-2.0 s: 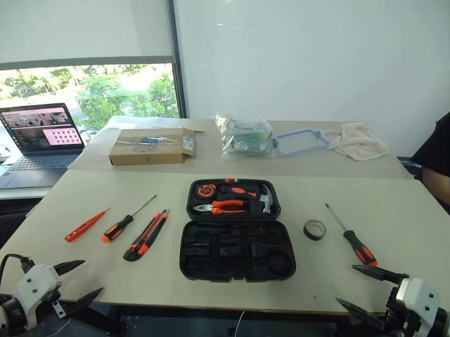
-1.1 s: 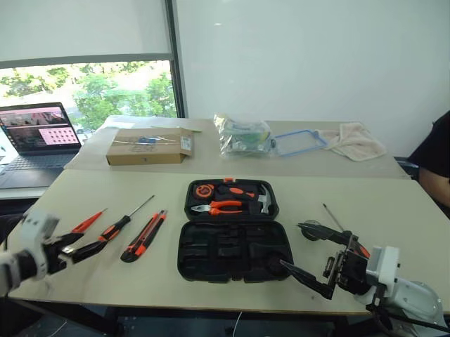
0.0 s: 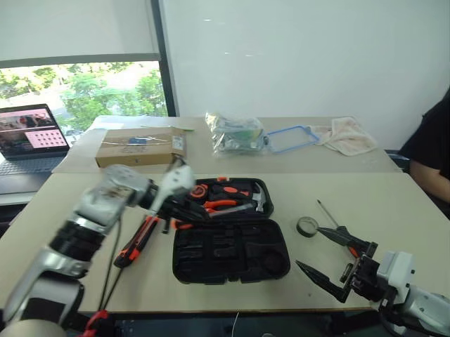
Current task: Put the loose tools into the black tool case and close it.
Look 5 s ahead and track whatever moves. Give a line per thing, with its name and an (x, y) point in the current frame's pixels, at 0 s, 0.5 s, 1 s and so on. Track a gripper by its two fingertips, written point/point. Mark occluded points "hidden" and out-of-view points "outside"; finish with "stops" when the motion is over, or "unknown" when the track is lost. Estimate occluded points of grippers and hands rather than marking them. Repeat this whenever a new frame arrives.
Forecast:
black and orange screwdriver: (205, 218) (211, 226) (214, 228) (214, 229) (213, 230) (214, 230) (214, 231) (217, 230) (214, 231) stops
black and orange screwdriver: (347, 237) (347, 237) (347, 237) (346, 236) (345, 236) (344, 236) (344, 236) (347, 237) (334, 226) (287, 206) (252, 232)
orange voltage tester pen: (73, 232) (73, 232) (73, 232) (74, 232) hidden hidden hidden (77, 231) (70, 236) (62, 240) (65, 238)
left gripper: (207, 213)/(208, 219) (211, 222)/(213, 228) (218, 224)/(220, 230) (224, 217)/(227, 223) (207, 215)/(211, 225) (190, 215)/(194, 230) (171, 216)/(175, 236) (141, 225)/(148, 254) (148, 228)/(156, 260) (146, 231)/(155, 263) (149, 236)/(158, 268)
right gripper: (317, 229)/(295, 260) (321, 232)/(299, 263) (323, 233)/(299, 263) (321, 230)/(297, 260) (345, 244)/(318, 271) (371, 260)/(341, 283) (396, 273)/(363, 292) (378, 244)/(353, 256) (339, 228)/(331, 235) (290, 203)/(290, 215) (260, 225)/(261, 238)

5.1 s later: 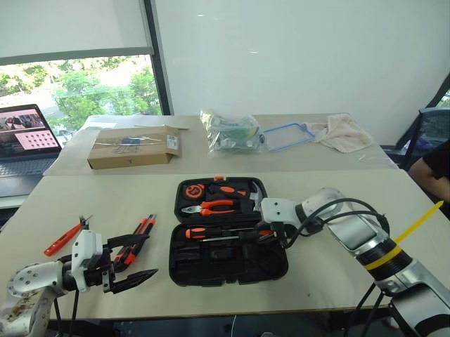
orange voltage tester pen: (65, 237) (65, 237) (64, 238) (61, 239) (61, 239) (63, 238) (66, 237) (70, 234) (68, 237) (64, 245) (91, 242)
left gripper: (150, 237)/(158, 269) (150, 236)/(159, 268) (150, 236)/(159, 268) (148, 238)/(158, 270) (144, 240)/(154, 270) (142, 244)/(152, 274) (123, 249)/(136, 275) (46, 261)/(73, 270) (36, 239)/(65, 244) (67, 232)/(85, 237) (96, 229)/(100, 232)
right gripper: (256, 228)/(257, 242) (254, 218)/(257, 241) (243, 224)/(244, 230) (233, 231)/(234, 236) (229, 227)/(230, 232) (233, 233)/(233, 237) (240, 231)/(239, 239) (277, 223)/(270, 249) (285, 216)/(274, 252) (281, 218)/(271, 255) (286, 221)/(275, 258)

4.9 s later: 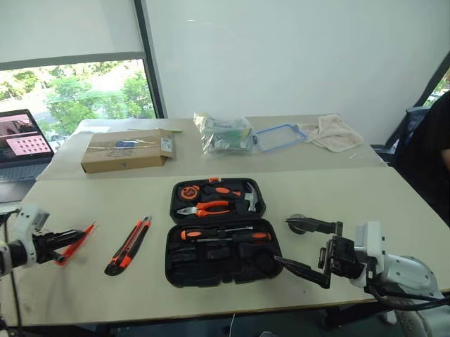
orange voltage tester pen: (76, 244) (152, 233) (138, 253) (191, 244) (194, 244) (204, 244) (191, 242) stops
left gripper: (81, 231)/(86, 234) (156, 220)/(158, 225) (143, 237)/(146, 243) (198, 233)/(200, 239) (202, 237)/(203, 243) (212, 239)/(213, 245) (198, 238)/(200, 244) (202, 221)/(202, 244) (193, 237)/(192, 243) (197, 238)/(197, 244) (201, 235)/(200, 240)
right gripper: (285, 220)/(274, 257) (290, 225)/(281, 263) (292, 231)/(282, 267) (293, 234)/(282, 270) (293, 237)/(281, 274) (294, 236)/(281, 272) (295, 238)/(281, 275) (293, 237)/(280, 272) (292, 237)/(279, 274) stops

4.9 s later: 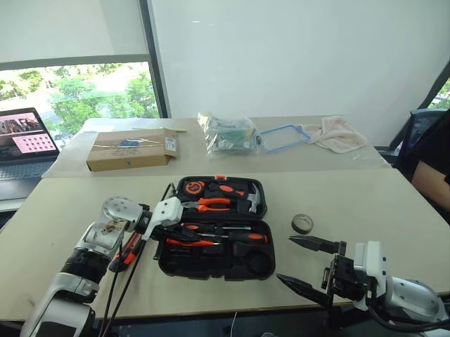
left gripper: (200, 236)/(199, 241) (204, 233)/(203, 238) (202, 239)/(202, 244) (205, 235)/(204, 240) (205, 235)/(205, 240) (200, 242)/(200, 247) (202, 243)/(201, 248) (203, 240)/(202, 244) (193, 236)/(194, 242) (152, 228)/(157, 240) (109, 235)/(123, 252)

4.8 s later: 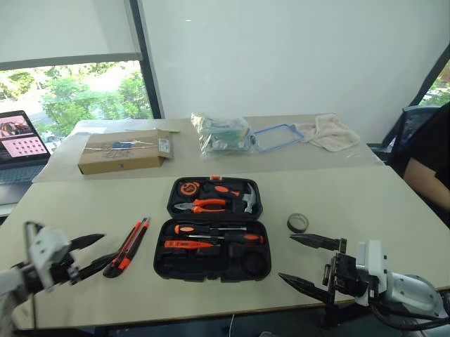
orange and black utility knife: (127, 249) (125, 250) (124, 250) (154, 254) (201, 260) (199, 263) (199, 263) (202, 263) stops
left gripper: (105, 234)/(119, 253) (114, 236)/(128, 250) (123, 238)/(137, 246) (154, 247)/(161, 253) (195, 258)/(198, 267) (197, 260)/(200, 270) (203, 239)/(208, 260) (205, 231)/(209, 251) (199, 251)/(199, 256) (197, 255)/(197, 260) (188, 254)/(188, 263)
right gripper: (290, 236)/(278, 273) (283, 231)/(271, 268) (276, 226)/(265, 264) (278, 229)/(267, 267) (284, 235)/(273, 274) (286, 236)/(274, 274) (286, 236)/(274, 273) (285, 236)/(274, 273) (285, 237)/(274, 274) (292, 239)/(280, 274) (302, 239)/(289, 270)

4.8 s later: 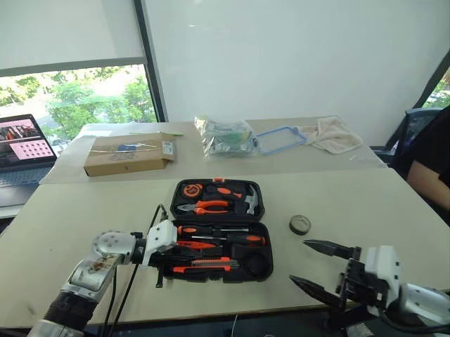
orange voltage tester pen: (193, 245) (191, 245) (190, 245) (188, 245) (191, 244) (193, 245) (193, 245) (194, 247) (195, 251) (194, 253) (192, 254)
black tape roll: (300, 225) (300, 225) (301, 225) (297, 226) (252, 245) (261, 256) (259, 260) stops
left gripper: (193, 258)/(192, 264) (180, 247)/(182, 261) (168, 236)/(172, 259) (158, 228)/(165, 258) (163, 240)/(168, 273) (161, 244)/(165, 279) (149, 233)/(157, 260) (165, 227)/(166, 238) (173, 226)/(172, 232) (174, 223)/(173, 228) (174, 220)/(174, 225)
right gripper: (303, 242)/(289, 275) (301, 236)/(290, 261) (298, 231)/(291, 247) (294, 227)/(290, 235) (250, 249)/(243, 263) (259, 261)/(257, 271) (266, 244)/(271, 269) (262, 224)/(264, 234) (261, 215)/(261, 219) (257, 210)/(257, 214) (253, 204)/(253, 210)

